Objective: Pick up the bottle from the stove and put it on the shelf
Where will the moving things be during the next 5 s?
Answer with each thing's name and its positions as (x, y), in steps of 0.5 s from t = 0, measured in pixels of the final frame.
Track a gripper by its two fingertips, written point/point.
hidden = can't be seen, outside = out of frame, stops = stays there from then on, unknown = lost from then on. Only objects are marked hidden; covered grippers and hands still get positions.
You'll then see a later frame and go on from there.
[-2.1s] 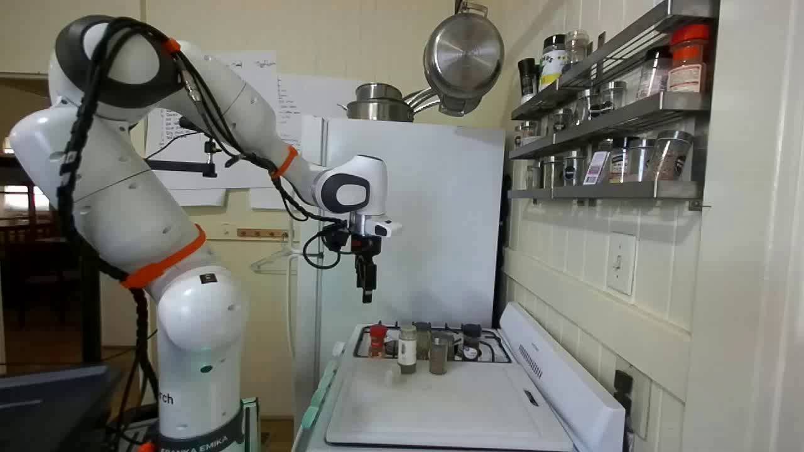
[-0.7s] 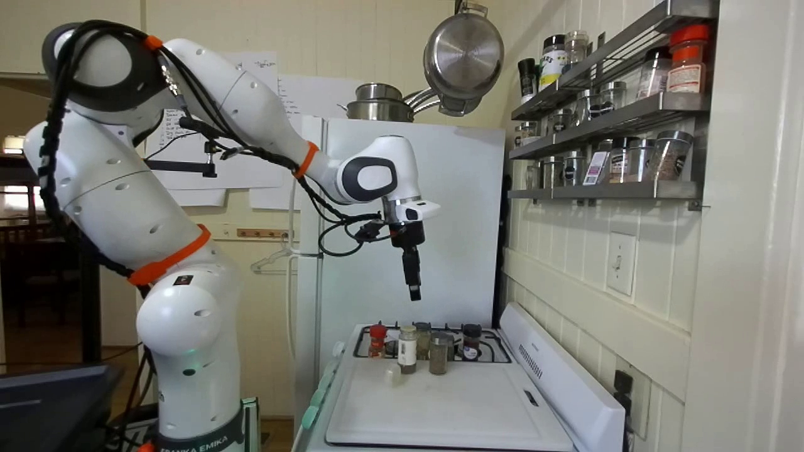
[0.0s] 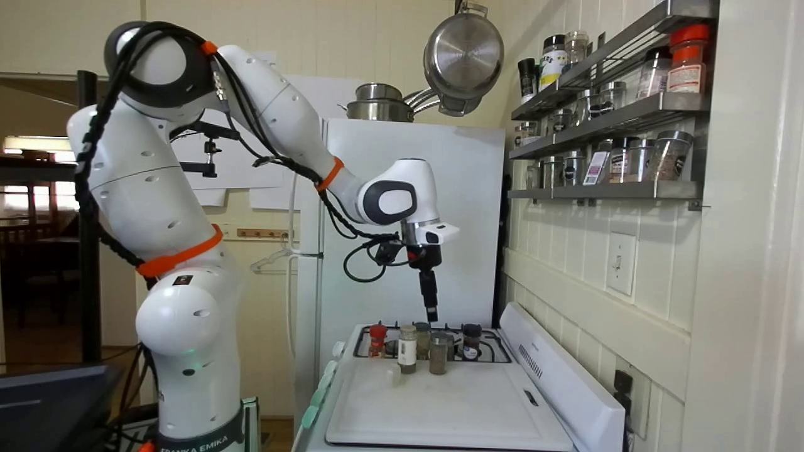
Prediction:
glass spice bottle with grey lid: (438, 355) (438, 355) (438, 355) (438, 355) (438, 355) (438, 355) (439, 356) (447, 362) (459, 367) (472, 372) (482, 375)
gripper: (433, 321)/(430, 306) (437, 330)/(432, 314) (437, 337)/(431, 321) (437, 344)/(431, 327) (439, 347)/(432, 330) (439, 348)/(435, 337) (440, 348)/(436, 338) (448, 355)/(445, 345) (458, 364)/(456, 352) (469, 368)/(468, 355) (484, 364)/(482, 352)

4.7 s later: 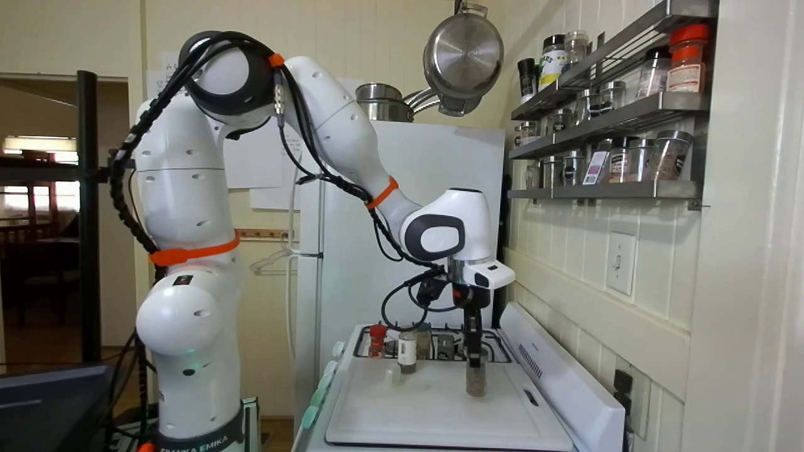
glass spice bottle with grey lid: (476, 374) (485, 375) (494, 375) stops
gripper: (475, 367)/(473, 354) (488, 363)/(485, 351) (494, 369)/(490, 356) (499, 371)/(494, 356) (498, 365)/(490, 342) (474, 362)/(465, 342) (465, 362)/(458, 345) (472, 370)/(466, 352) (480, 377)/(472, 359) (495, 384)/(483, 366) (500, 384)/(486, 365)

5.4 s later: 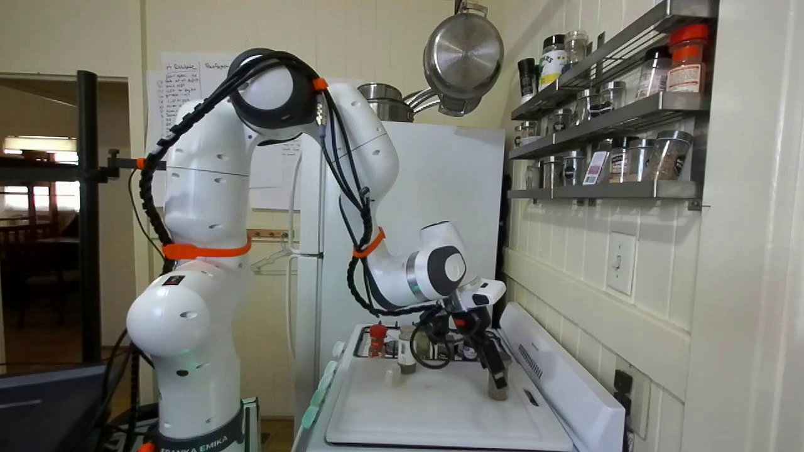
glass spice bottle with grey lid: (499, 377) (499, 377) (499, 377) (500, 377) (500, 377) (501, 376) (501, 369) (499, 341) (502, 308) (505, 291) (510, 280)
gripper: (502, 385)/(487, 367) (503, 388)/(488, 370) (508, 390)/(493, 372) (507, 391)/(491, 372) (506, 391)/(495, 378) (505, 391)/(497, 381) (504, 386)/(496, 376) (502, 357)/(494, 349) (506, 322)/(499, 316) (509, 303)/(502, 298) (513, 298)/(506, 293)

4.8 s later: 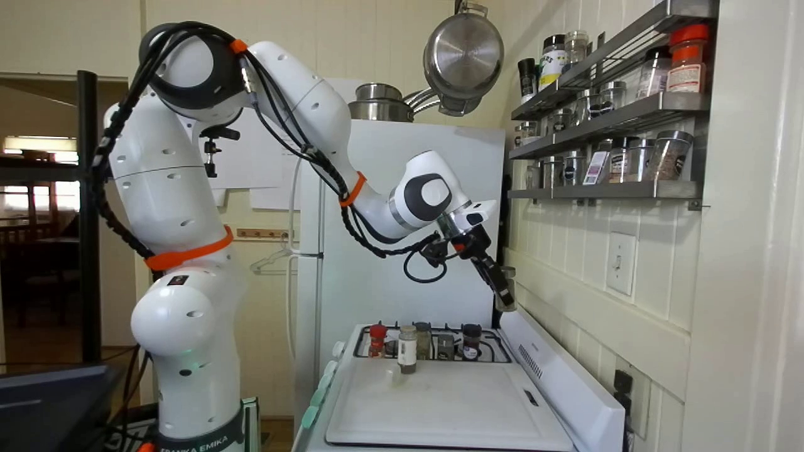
glass spice bottle with grey lid: (505, 289) (518, 267) (520, 246) (521, 217) (524, 209) (527, 202) (530, 180) (534, 158) (539, 137) (548, 120) (550, 119)
gripper: (509, 303)/(502, 298) (523, 281)/(515, 277) (526, 259)/(518, 258) (528, 229)/(519, 229) (530, 221)/(521, 222) (533, 214)/(525, 215) (539, 196)/(530, 198) (542, 172)/(533, 175) (550, 146)/(542, 151) (559, 128)/(552, 134) (561, 129)/(553, 135)

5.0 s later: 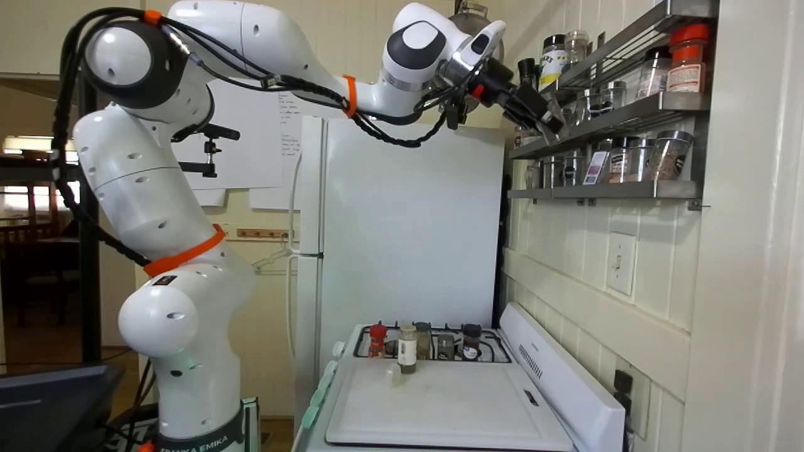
glass spice bottle with grey lid: (550, 119) (561, 106) (577, 97) (587, 92) (592, 89) (597, 89) (601, 89) stops
gripper: (561, 129)/(553, 135) (568, 110)/(560, 117) (584, 97)/(575, 105) (597, 90)/(587, 99) (600, 89)/(590, 98) (606, 91)/(596, 100) (613, 91)/(602, 101) (618, 91)/(607, 101) stops

